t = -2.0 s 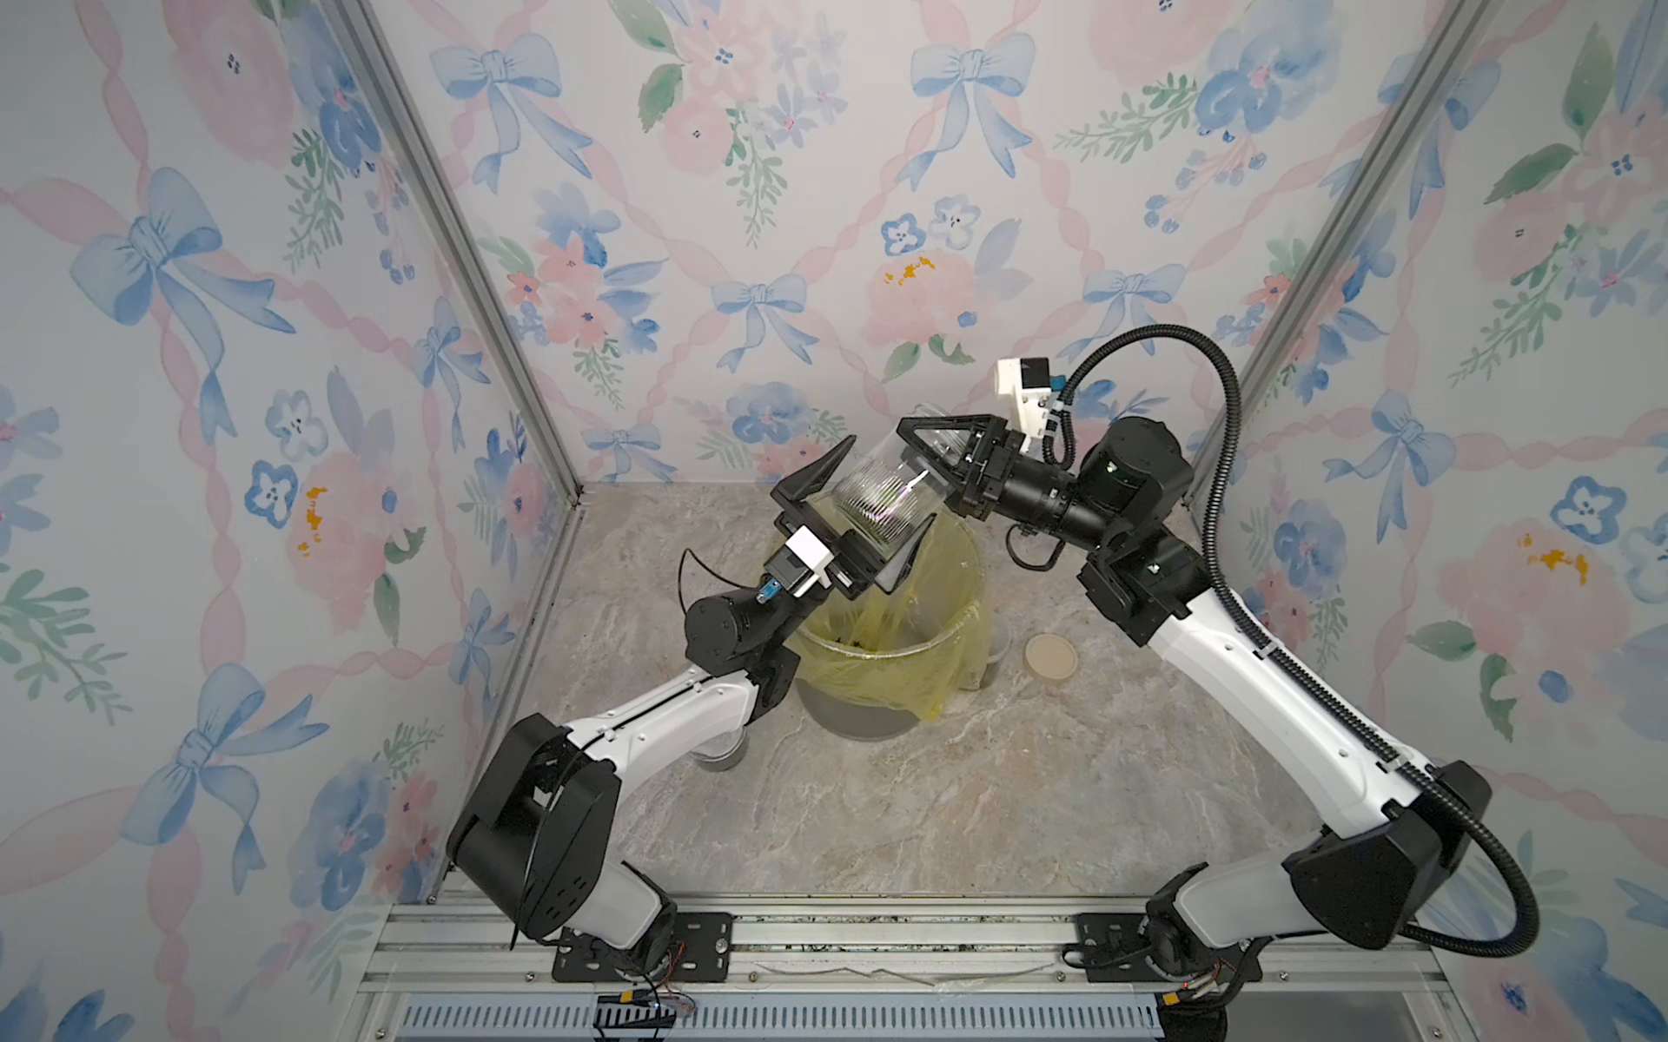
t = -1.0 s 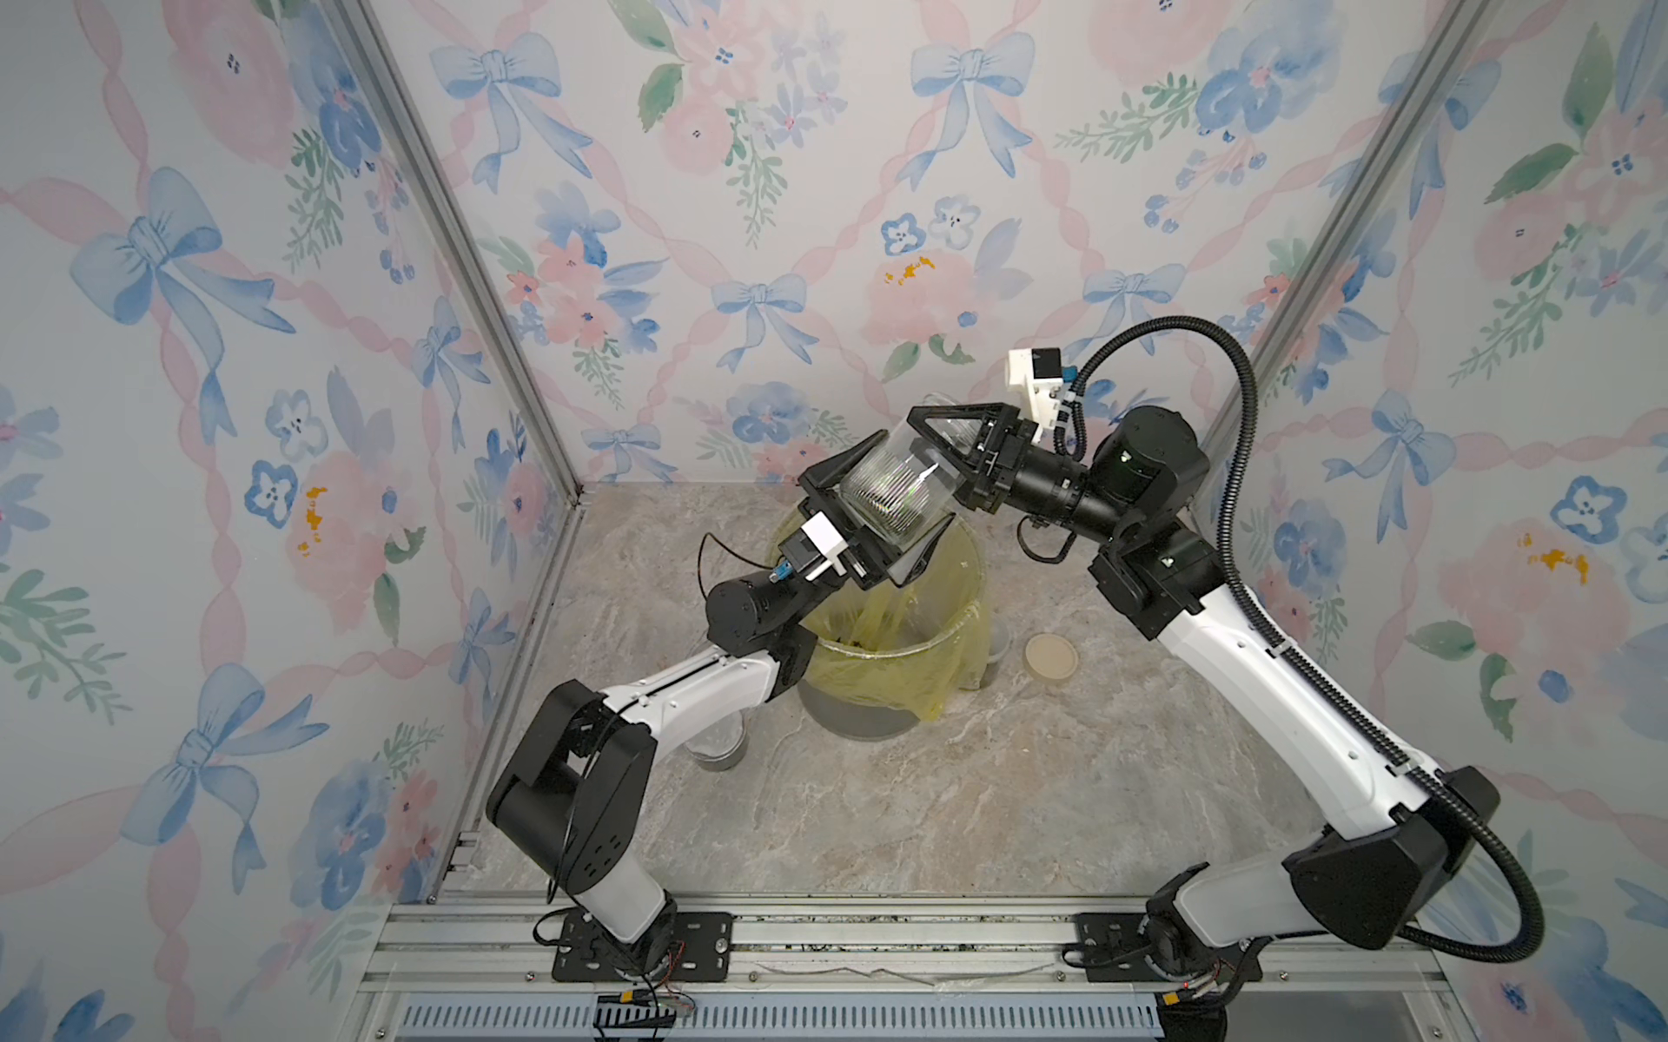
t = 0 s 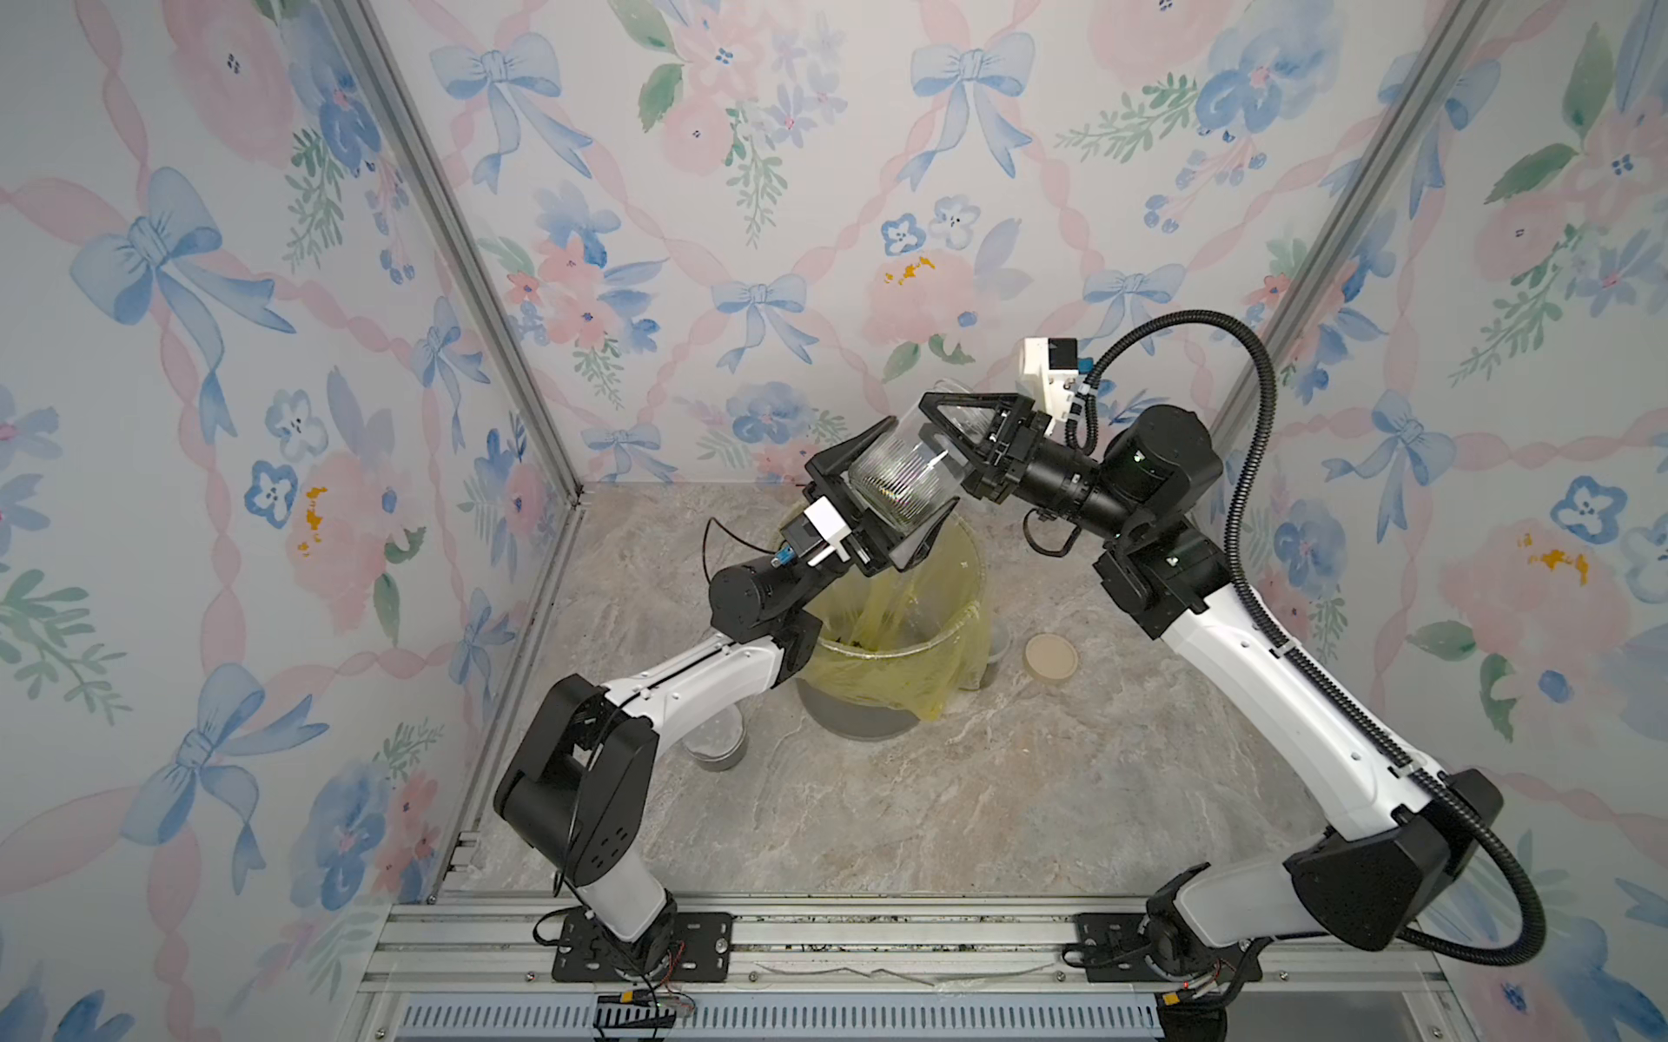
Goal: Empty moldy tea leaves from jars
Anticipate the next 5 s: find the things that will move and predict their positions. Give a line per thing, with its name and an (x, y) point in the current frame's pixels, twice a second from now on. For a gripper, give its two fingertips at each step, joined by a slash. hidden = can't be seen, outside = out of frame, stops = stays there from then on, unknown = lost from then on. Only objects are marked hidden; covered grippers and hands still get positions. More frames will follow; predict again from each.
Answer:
ribbed clear glass jar: (910, 469) (910, 469) (900, 485) (921, 507) (906, 508) (887, 524) (877, 543) (872, 548) (867, 553) (859, 556) (839, 549)
robot's left gripper: (901, 427)/(959, 504) (904, 429)/(955, 497) (899, 449)/(950, 517) (901, 480)/(947, 550) (881, 482)/(930, 551) (866, 488)/(917, 542) (846, 516)/(897, 561) (829, 534)/(881, 575) (838, 532)/(891, 565) (848, 532)/(900, 571) (830, 530)/(884, 565)
robot's right gripper: (921, 404)/(918, 430) (923, 404)/(919, 429) (912, 422)/(912, 445) (942, 431)/(948, 453) (1008, 453)/(1015, 477) (1033, 532)/(1057, 547) (1036, 592)/(1071, 603) (1026, 612)/(1063, 624) stops

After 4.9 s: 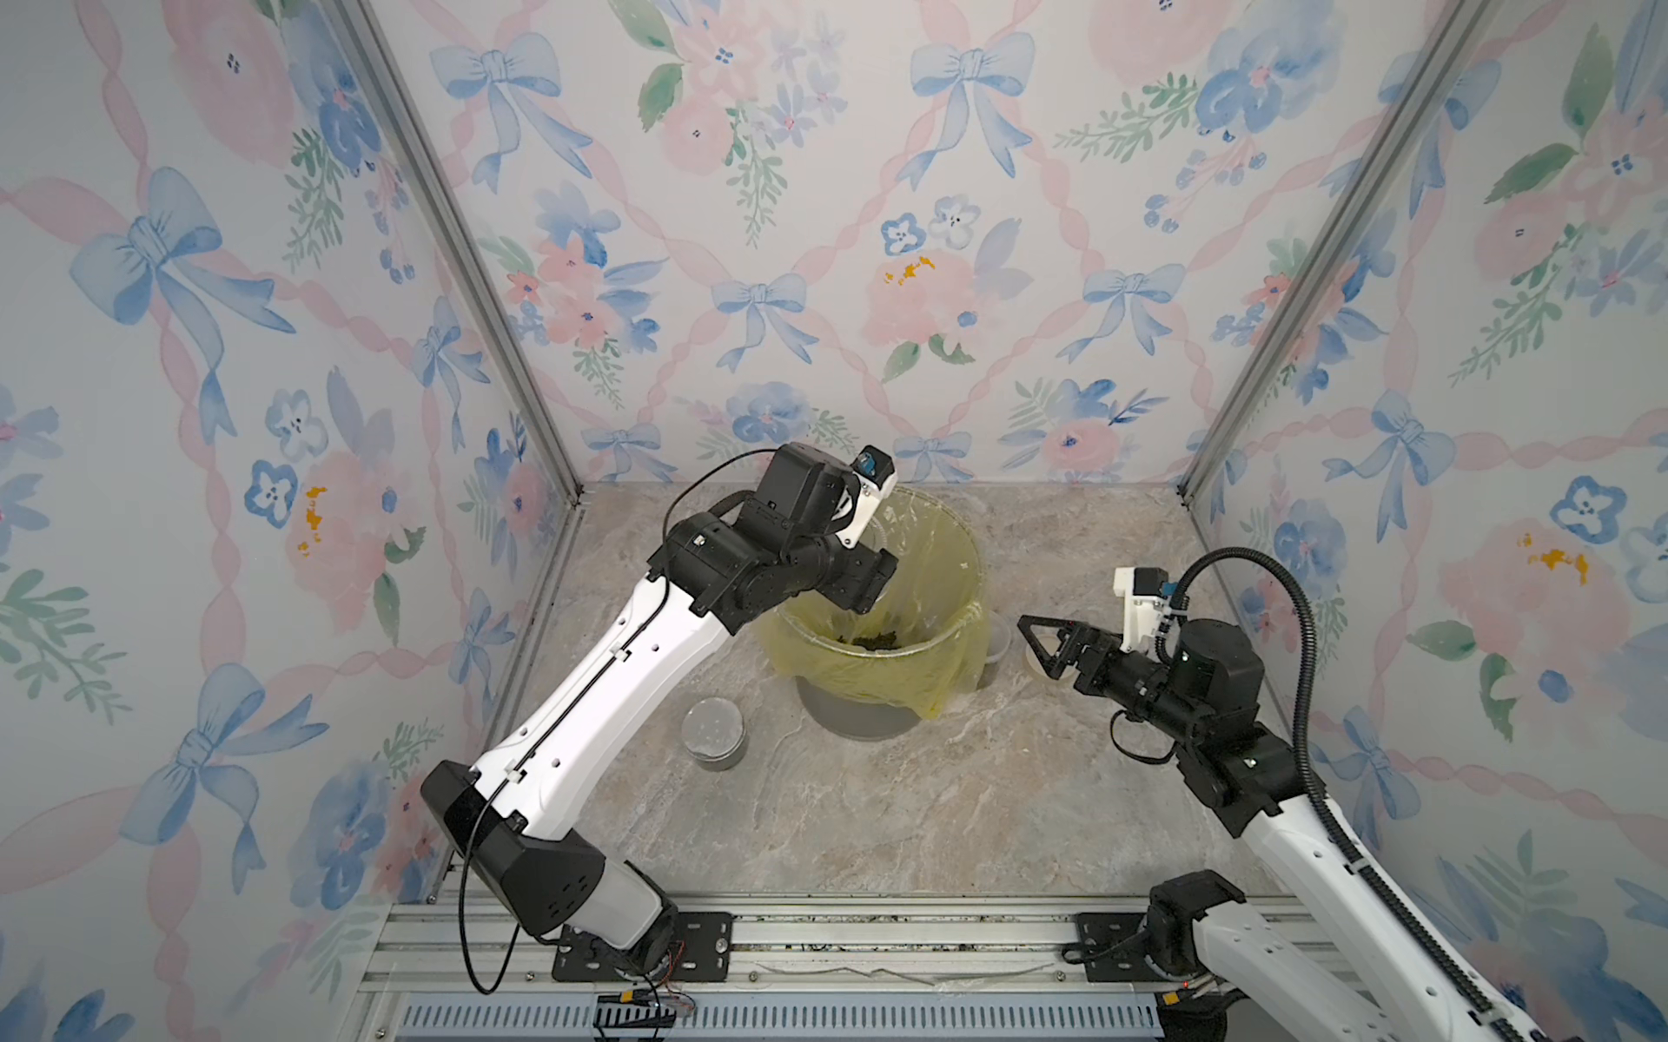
ribbed clear glass jar: (842, 552) (826, 537) (839, 542) (837, 552) (858, 544) (871, 518) (888, 508) (896, 499) (903, 500) stops
robot's left gripper: (836, 533)/(889, 568) (823, 526)/(879, 554) (829, 519)/(887, 550) (829, 518)/(887, 553) (830, 508)/(888, 548) (841, 485)/(901, 533) (860, 479)/(921, 533) (873, 473)/(935, 526) (880, 472)/(940, 524) stops
robot's right gripper: (1021, 622)/(1057, 631) (1020, 622)/(1057, 631) (1014, 627)/(1053, 632) (1018, 624)/(1059, 628) (1029, 583)/(1054, 586) (1020, 519)/(1013, 546) (983, 497)/(962, 528) (950, 465)/(932, 499) (934, 441)/(917, 478) stops

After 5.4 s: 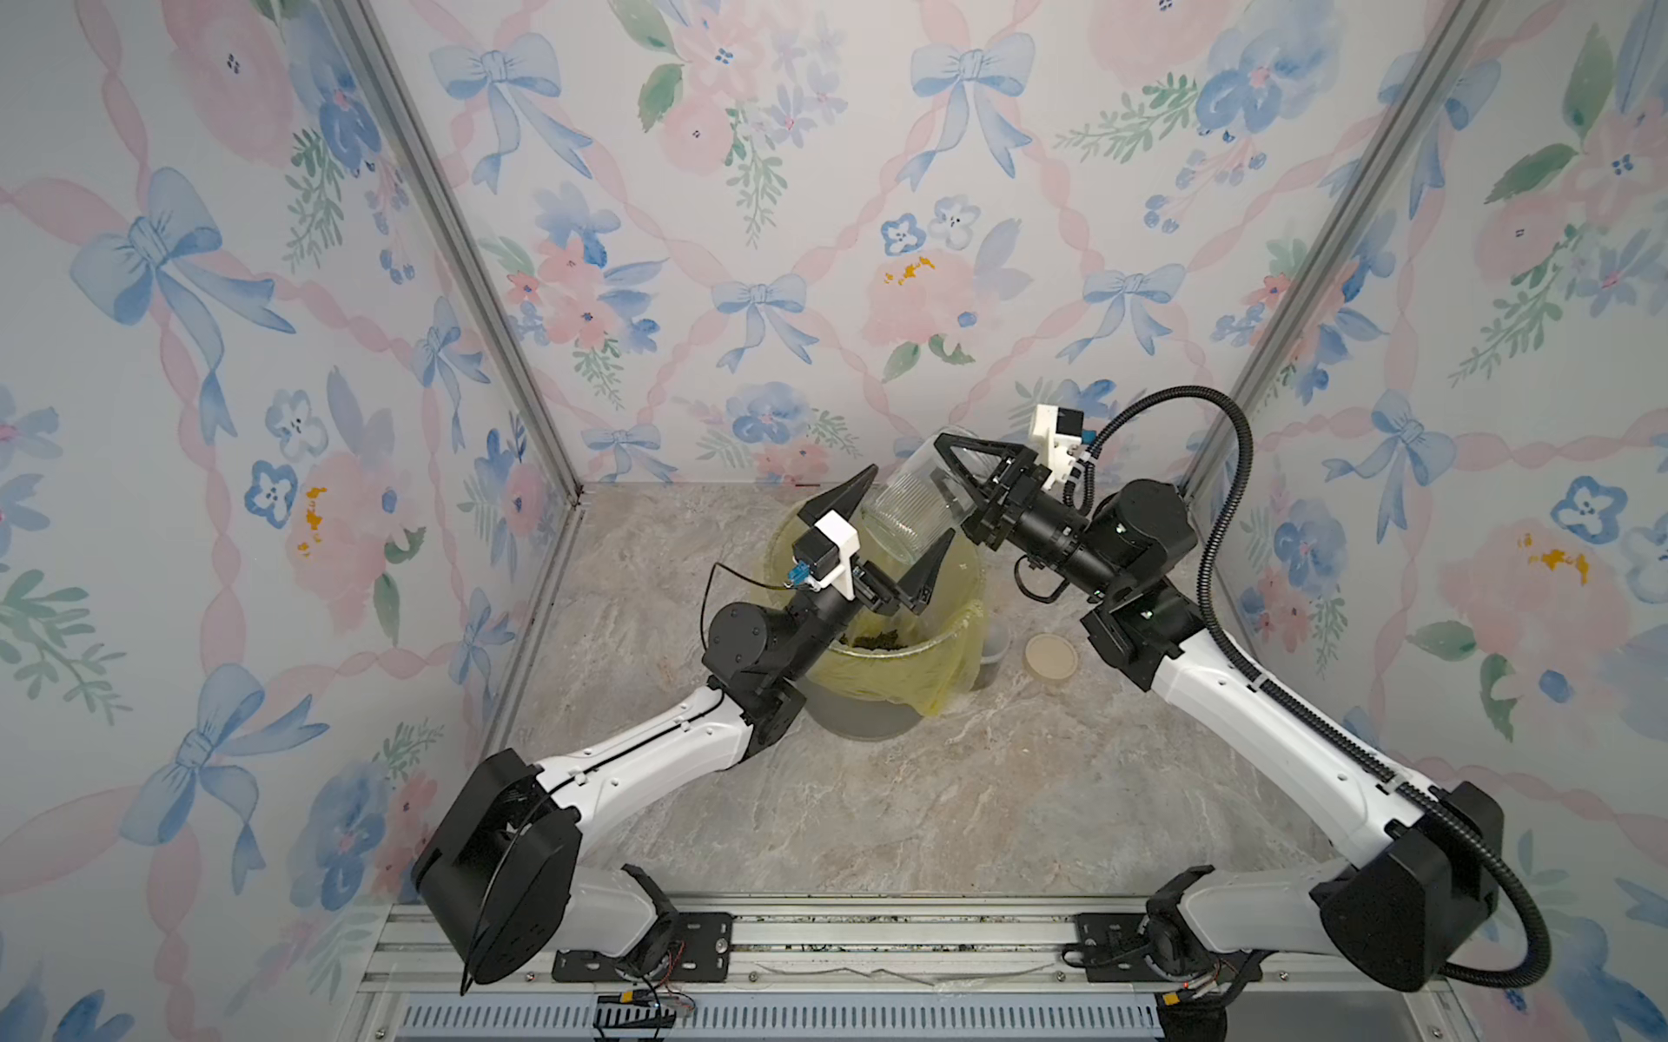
ribbed clear glass jar: (920, 498) (977, 479) (1066, 552) (1095, 649) (1048, 706) (1011, 711) (988, 714) stops
robot's left gripper: (880, 471)/(952, 532) (852, 469)/(928, 526) (808, 472)/(891, 518) (782, 497)/(865, 534) (758, 526)/(840, 556) (724, 551)/(805, 572) (708, 563)/(790, 581) (698, 559)/(779, 573) (699, 560)/(779, 573) (699, 560)/(779, 573) (697, 530)/(780, 545)
robot's right gripper: (940, 440)/(934, 470) (1007, 417)/(1000, 447) (1085, 502)/(1096, 519) (1063, 631)/(1101, 630) (1011, 695)/(1061, 677) (976, 711)/(1026, 689) (956, 714)/(1004, 691) (946, 716)/(994, 691) (942, 718)/(990, 692) (933, 715)/(990, 683) (971, 694)/(1031, 661)

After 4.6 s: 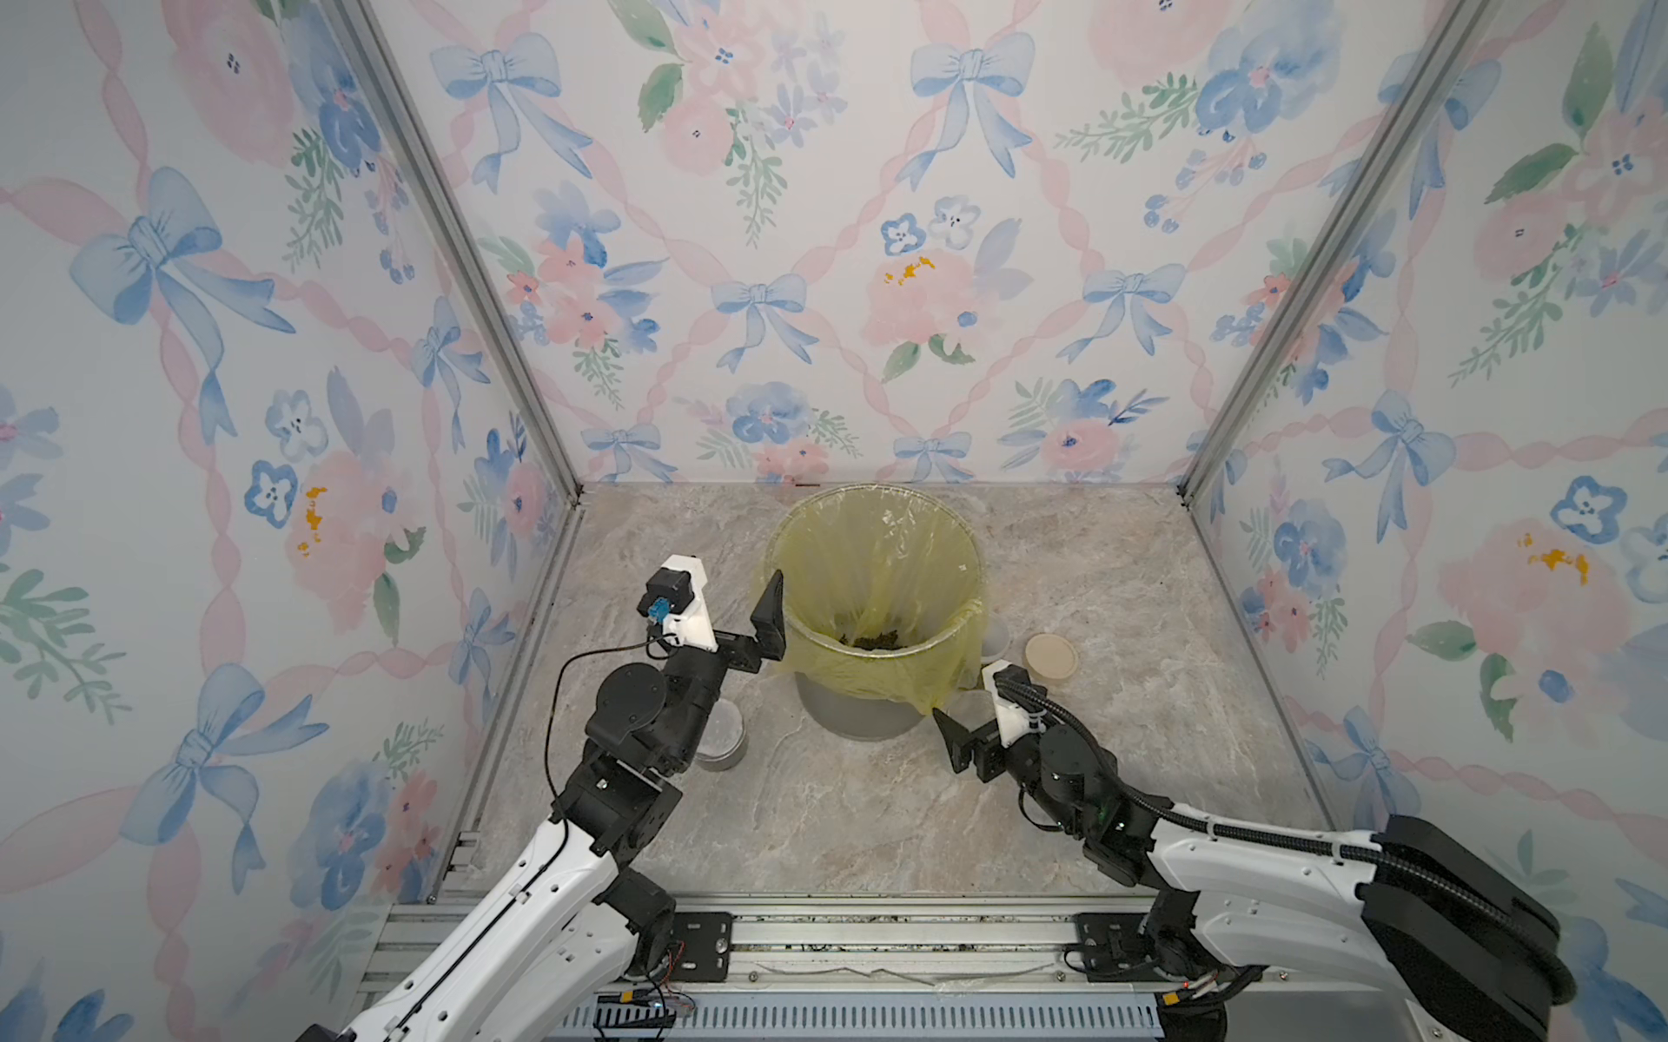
smooth jar with dark tea leaves: (972, 656) (972, 656) (972, 656) (972, 656) (972, 656) (978, 654) (988, 654) (990, 654) (998, 654) (1043, 619) (1067, 596)
robot's left gripper: (699, 560)/(779, 573) (700, 514)/(785, 530) (714, 543)/(794, 565) (726, 551)/(804, 578) (735, 551)/(811, 581) (735, 552)/(811, 582) (736, 552)/(811, 582) (736, 553)/(812, 583) (735, 550)/(811, 582) (758, 536)/(831, 595) (802, 520)/(864, 606)
robot's right gripper: (935, 712)/(991, 681) (996, 686)/(1056, 656) (1044, 622)/(1105, 628) (986, 631)/(1043, 640) (955, 636)/(1013, 637) (946, 642)/(1005, 640) (962, 645)/(1023, 637) (962, 650)/(1020, 639) (972, 646)/(1028, 636) (1027, 615)/(1090, 612) (1057, 594)/(1121, 591)

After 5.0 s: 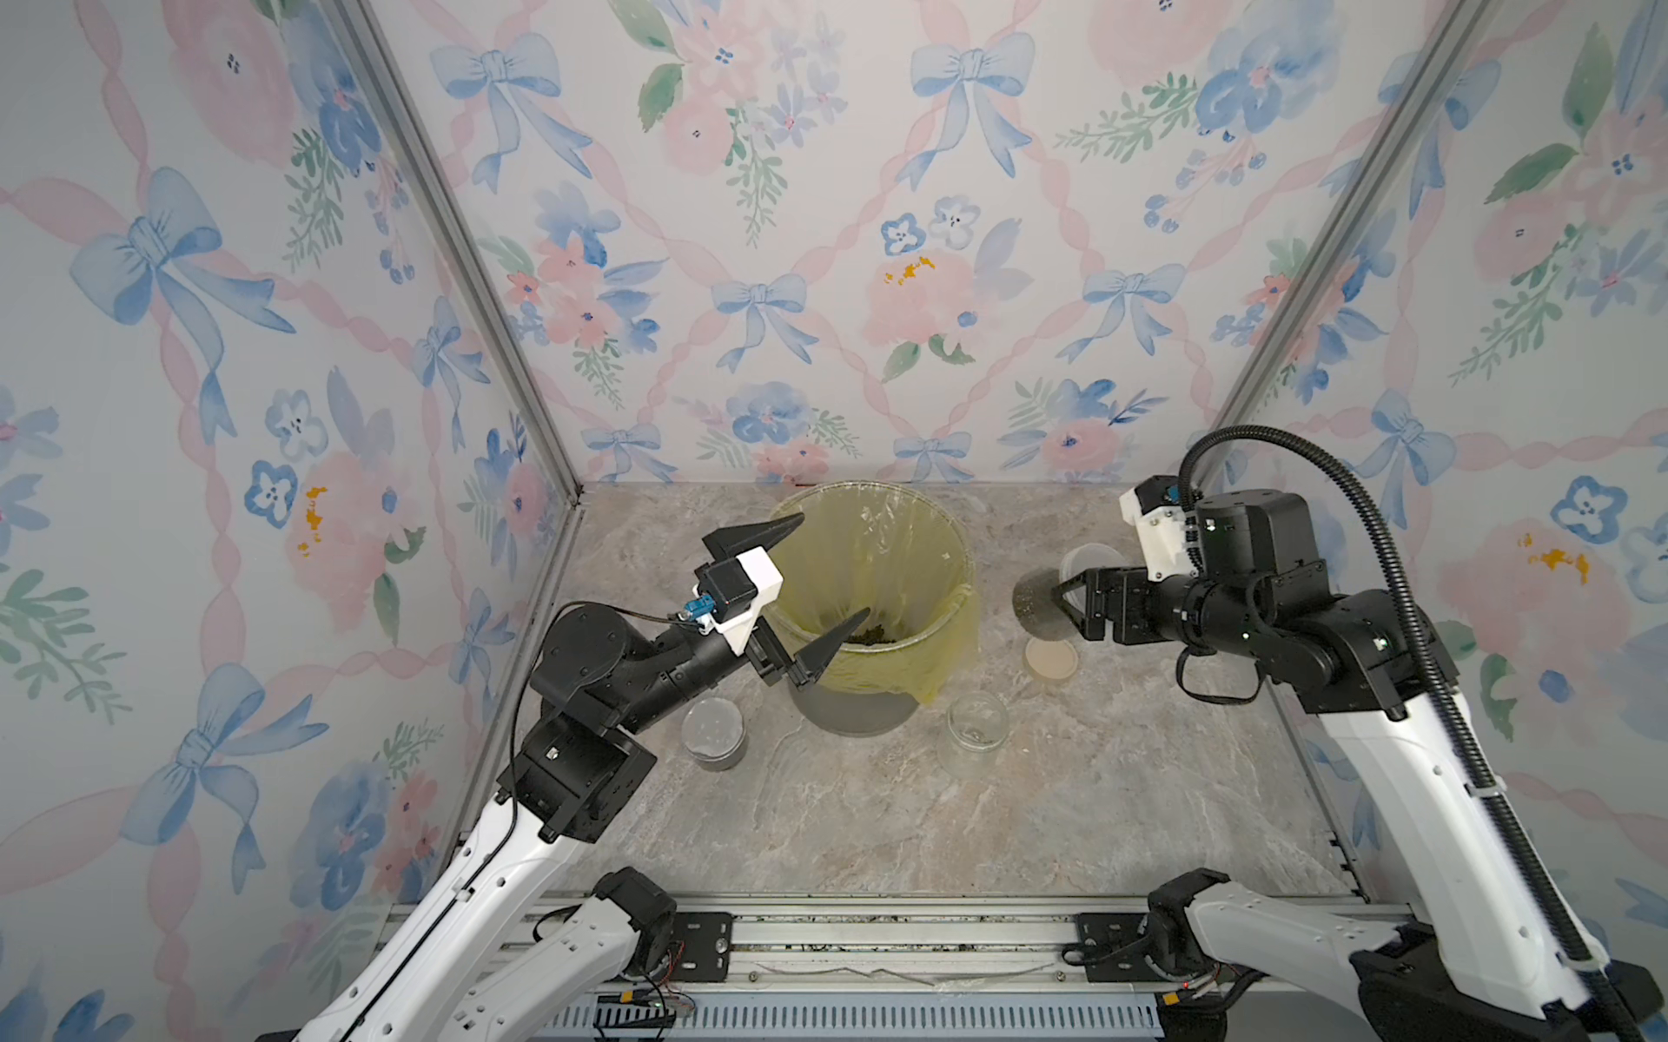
smooth jar with dark tea leaves: (1069, 594) (1009, 546) (944, 511) (913, 515) (896, 521) (886, 523) (874, 526) (867, 525) (850, 500) (834, 472) (840, 460)
robot's left gripper: (805, 521)/(866, 608) (856, 540)/(900, 628) (879, 521)/(921, 606) (882, 487)/(928, 564) (876, 481)/(924, 558) (871, 490)/(914, 560) (862, 499)/(905, 567) (855, 498)/(901, 563) (829, 475)/(881, 533) (812, 438)/(867, 485) (814, 434)/(862, 475)
robot's right gripper: (1058, 593)/(1121, 589) (1013, 543)/(1065, 542) (949, 499)/(992, 500) (928, 500)/(969, 501) (899, 513)/(938, 511) (886, 514)/(924, 511) (874, 520)/(914, 516) (876, 520)/(912, 514) (882, 470)/(908, 473) (846, 425)/(869, 439) (851, 399)/(869, 420)

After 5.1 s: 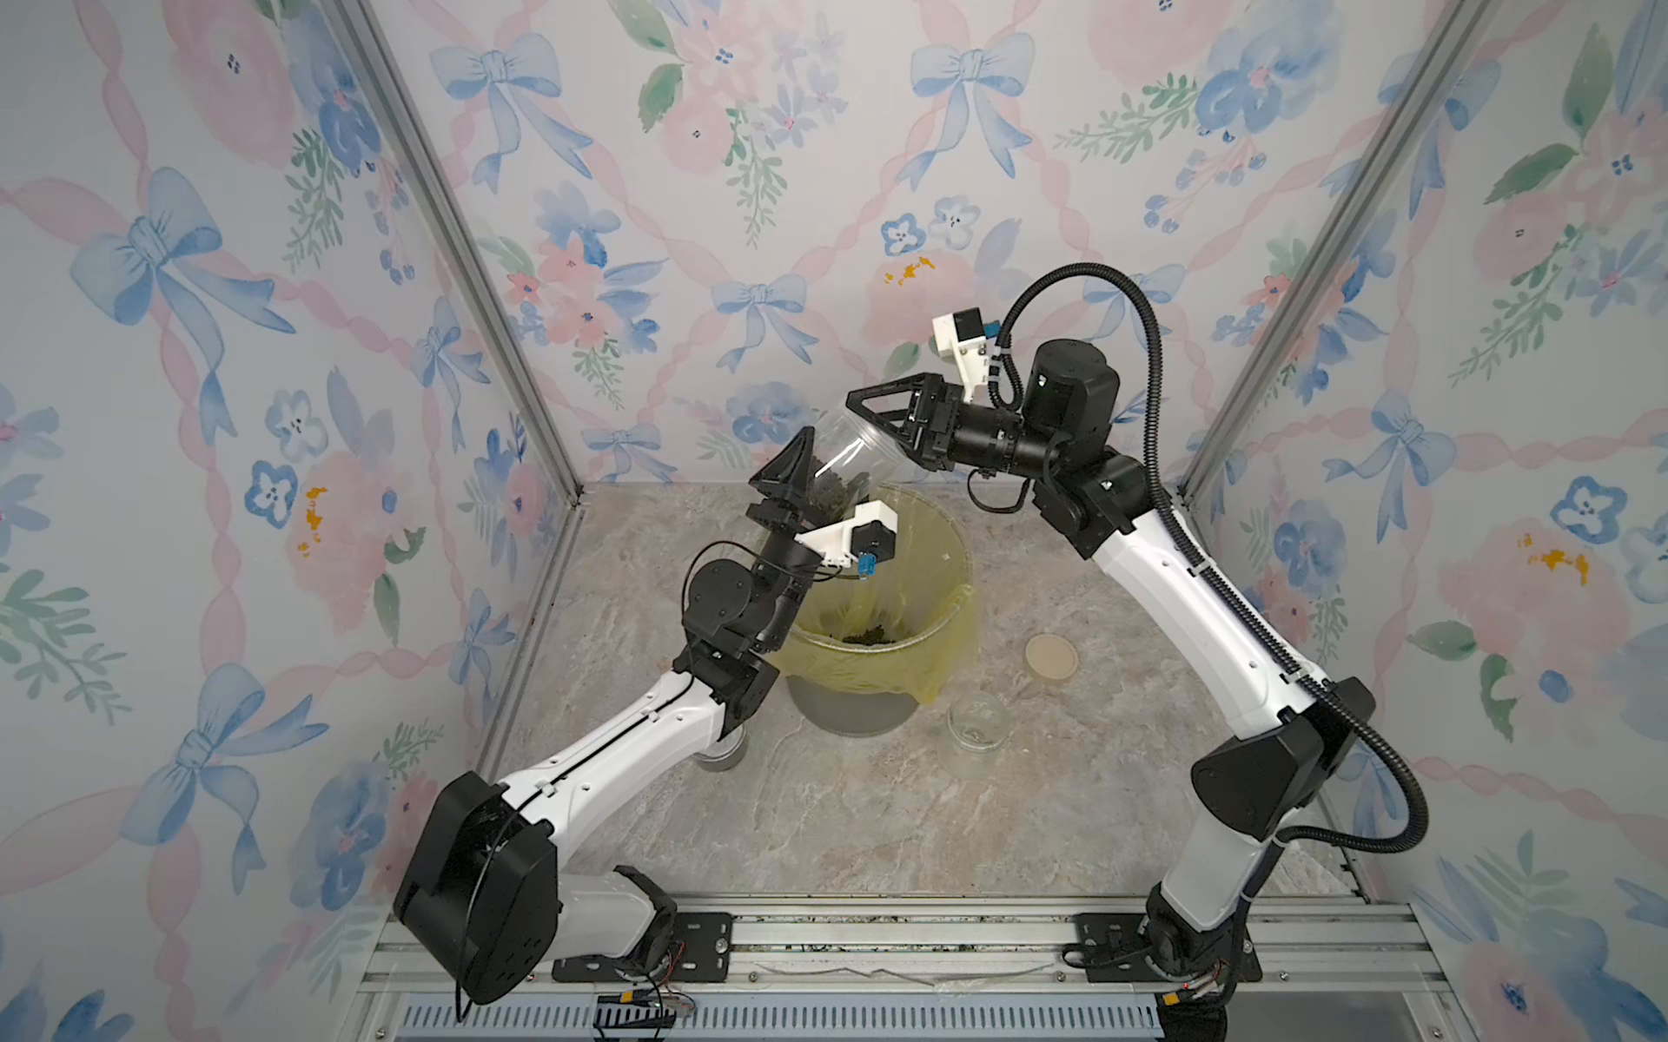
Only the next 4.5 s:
robot's left gripper: (814, 432)/(862, 472) (811, 421)/(859, 460) (815, 417)/(863, 456) (824, 421)/(872, 464) (831, 434)/(882, 484) (829, 437)/(888, 488) (826, 431)/(887, 482) (846, 435)/(907, 491) stops
robot's right gripper: (850, 398)/(868, 420) (849, 399)/(866, 421) (852, 397)/(867, 418) (857, 404)/(873, 425) (867, 423)/(885, 444) (885, 437)/(898, 444) (894, 451)/(911, 452) (874, 424)/(899, 427) (864, 419)/(896, 424) (859, 415)/(892, 424)

